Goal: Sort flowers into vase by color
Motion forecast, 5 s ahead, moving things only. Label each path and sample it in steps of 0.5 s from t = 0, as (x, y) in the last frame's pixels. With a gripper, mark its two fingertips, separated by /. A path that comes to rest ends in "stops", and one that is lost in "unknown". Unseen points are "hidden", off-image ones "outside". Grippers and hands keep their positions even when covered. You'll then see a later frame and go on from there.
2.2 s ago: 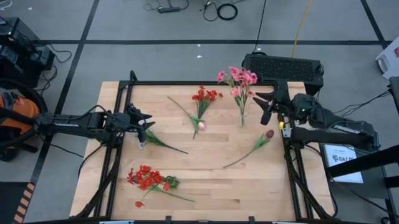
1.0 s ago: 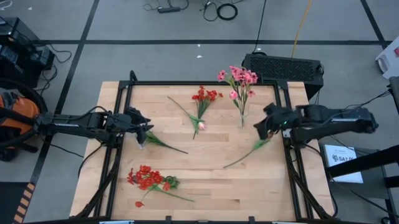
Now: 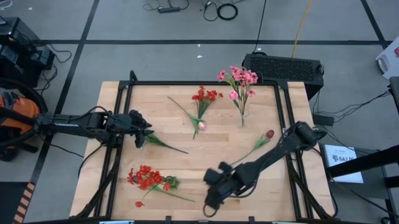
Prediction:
dark purple tulip: (158, 189) (158, 189) (158, 189) (158, 191) (172, 196) (194, 198) (200, 198) (201, 198) (202, 196) stops
robot's right gripper: (209, 187)/(209, 187) (185, 204)/(186, 199) (182, 198)/(184, 192) (183, 198)/(184, 194) (205, 197)/(205, 197) (236, 200)/(236, 200) (236, 205)/(237, 202) (209, 199)/(211, 193) (207, 204)/(207, 198) (208, 201)/(209, 194) (208, 201)/(209, 196)

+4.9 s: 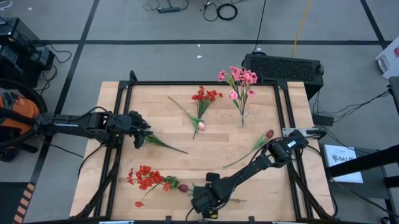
dark purple tulip: (203, 193) (201, 195) (216, 185) (208, 178) (207, 154) (194, 146) (182, 153) (170, 160) (164, 164) (166, 165) (172, 165)
robot's right gripper: (208, 201)/(209, 195) (209, 199)/(209, 198) (227, 189)/(227, 189) (212, 185)/(212, 185) (206, 156)/(206, 156) (187, 155)/(187, 155) (173, 165)/(173, 165) (162, 168)/(162, 168) (162, 172)/(162, 172) (165, 175)/(164, 173) (177, 167)/(176, 161)

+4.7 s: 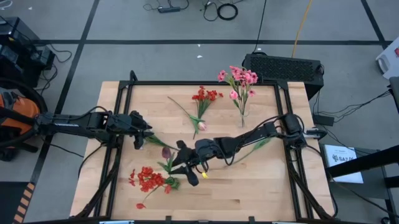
pale blue flower bunch: (152, 139) (152, 139) (152, 139) (152, 139) (152, 139) (152, 139) (151, 139) (161, 143) (186, 152) (196, 156) (196, 156)
robot's right gripper: (168, 173)/(167, 168) (188, 160)/(187, 155) (200, 136)/(203, 133) (188, 136)/(189, 135) (177, 141)/(177, 139) (180, 151)/(181, 147) (188, 153)/(188, 151) (194, 154)/(194, 154) (225, 171)/(225, 171) (227, 183)/(228, 182) (219, 177)/(221, 173)

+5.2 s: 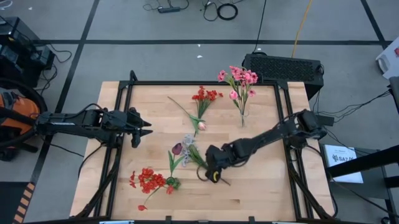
pale blue flower bunch: (196, 156) (196, 155) (196, 154) (199, 150) (207, 141) (235, 118) (252, 100) (260, 93) (267, 92) (262, 95) (261, 96)
robot's right gripper: (211, 171)/(215, 165) (204, 168)/(208, 161) (203, 169)/(207, 162) (207, 165)/(207, 165) (210, 158)/(210, 158) (238, 137)/(238, 137) (241, 115)/(241, 115) (248, 101)/(248, 101) (252, 100)/(252, 100) (248, 106)/(248, 106) (246, 107)/(247, 106)

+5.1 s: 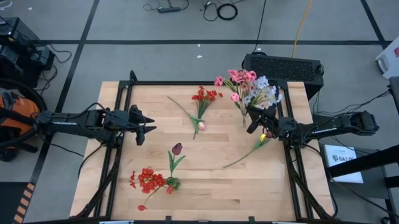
pale blue flower bunch: (261, 96) (257, 103) (256, 102) stops
robot's left gripper: (155, 121)/(156, 127) (155, 121)/(156, 127) (155, 121)/(156, 127) (155, 121)/(156, 127) (155, 115)/(158, 121) (163, 106)/(165, 113) (179, 103)/(178, 110) (185, 111)/(182, 116) (188, 110)/(185, 115) (194, 106)/(192, 112) (193, 109)/(190, 114)
robot's right gripper: (246, 107)/(247, 106) (241, 108)/(246, 103) (246, 109)/(252, 103) (253, 122)/(258, 117) (260, 137)/(266, 134) (261, 146)/(267, 142) (253, 150)/(260, 145) (246, 152)/(253, 148) stops

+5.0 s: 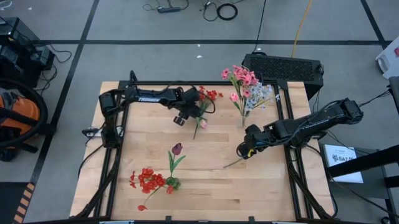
light pink tulip: (192, 116) (191, 116) (200, 110) (217, 114) (229, 126) (233, 128) (238, 130) (238, 131) (238, 132) (238, 131) (241, 130)
robot's left gripper: (193, 109)/(190, 114) (190, 111)/(189, 113) (192, 110)/(192, 110) (210, 116)/(210, 116) (227, 129)/(227, 129) (233, 132)/(233, 132) (233, 133)/(233, 133) (233, 134)/(233, 134) (232, 134)/(233, 135) (233, 135)/(233, 135) (226, 126)/(226, 130)
robot's right gripper: (245, 152)/(251, 148) (244, 150)/(251, 146) (242, 144)/(248, 139) (251, 155)/(255, 148) (242, 148)/(245, 141) (236, 138)/(237, 131) (234, 135)/(235, 129) (234, 133)/(235, 130) (230, 133)/(231, 131) (230, 132)/(230, 132) (240, 125)/(240, 125)

